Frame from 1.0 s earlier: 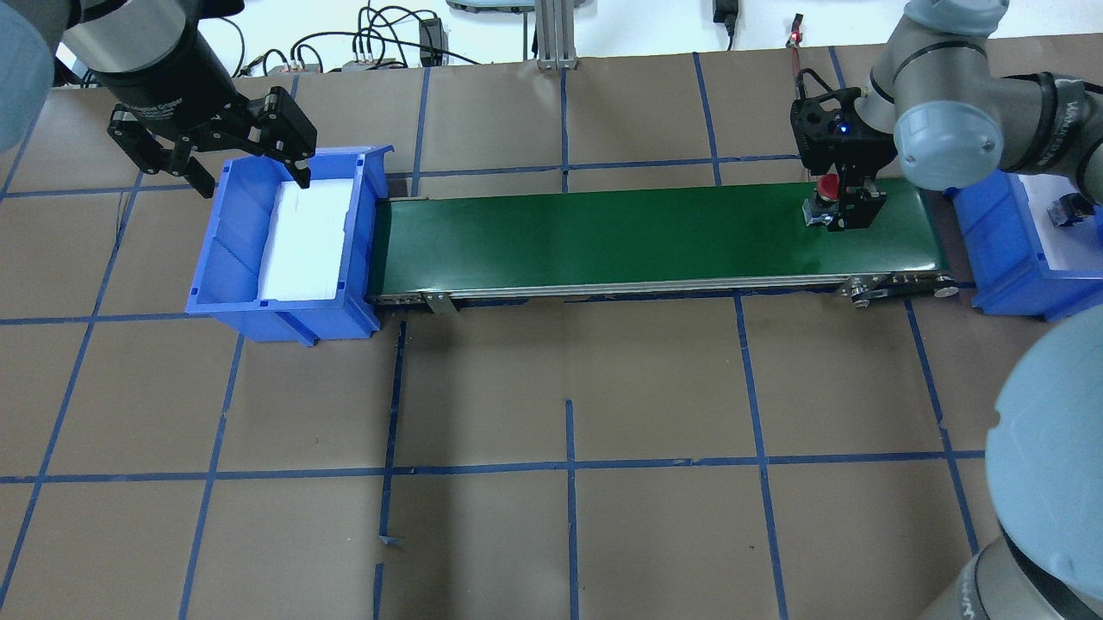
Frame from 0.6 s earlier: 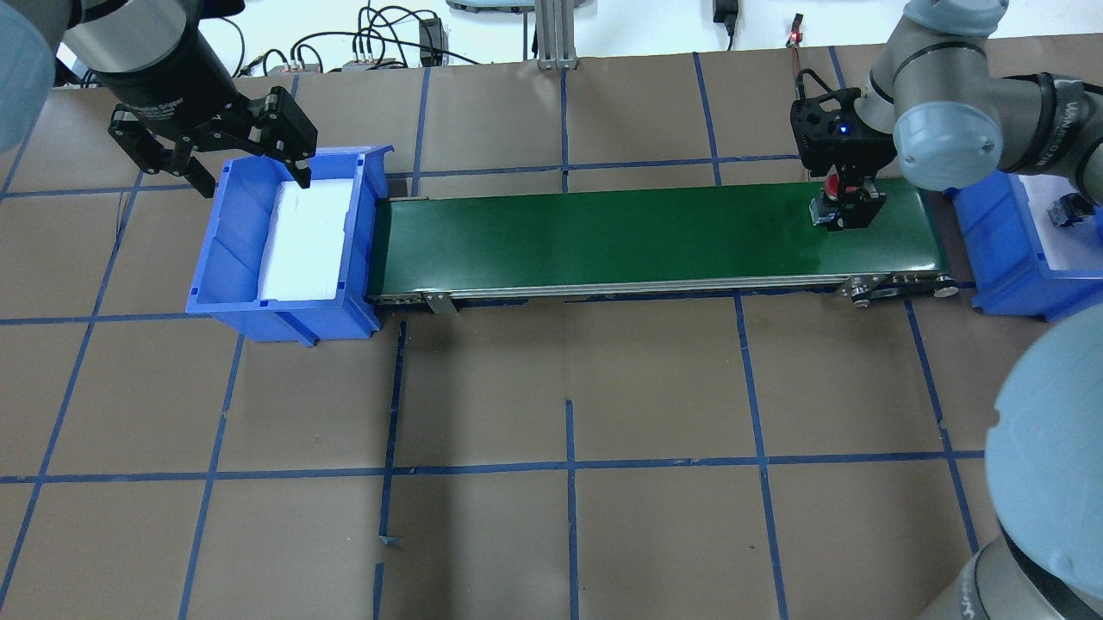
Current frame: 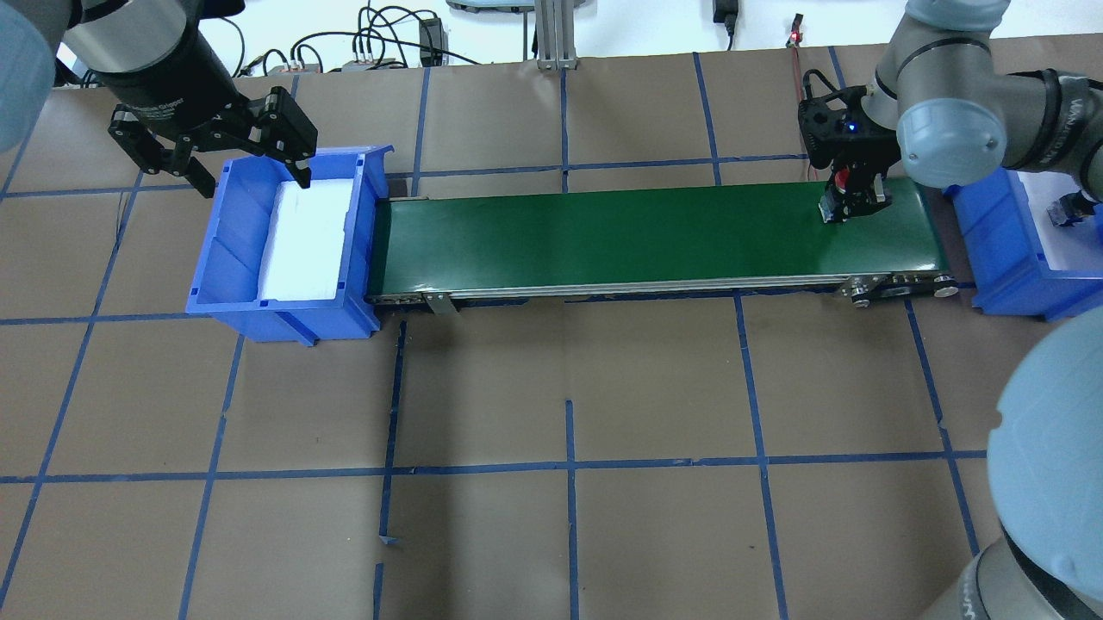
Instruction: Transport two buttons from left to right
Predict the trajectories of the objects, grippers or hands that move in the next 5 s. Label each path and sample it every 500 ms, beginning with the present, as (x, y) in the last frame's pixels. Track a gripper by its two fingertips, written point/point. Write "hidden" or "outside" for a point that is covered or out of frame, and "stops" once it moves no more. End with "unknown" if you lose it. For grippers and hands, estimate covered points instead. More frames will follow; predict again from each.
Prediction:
red push button: (836, 195) (894, 151) (974, 166) (1056, 187) (1052, 207) stops
robot's right gripper: (839, 218)/(832, 193) (888, 178)/(881, 151) (1046, 156)/(1038, 128) (1055, 207)/(1047, 181) (1038, 234)/(1028, 209) (1065, 217)/(1042, 163) (1051, 177)/(1035, 112) (921, 165)/(940, 102) (813, 164)/(872, 119) (761, 152)/(844, 132) (757, 142)/(844, 132)

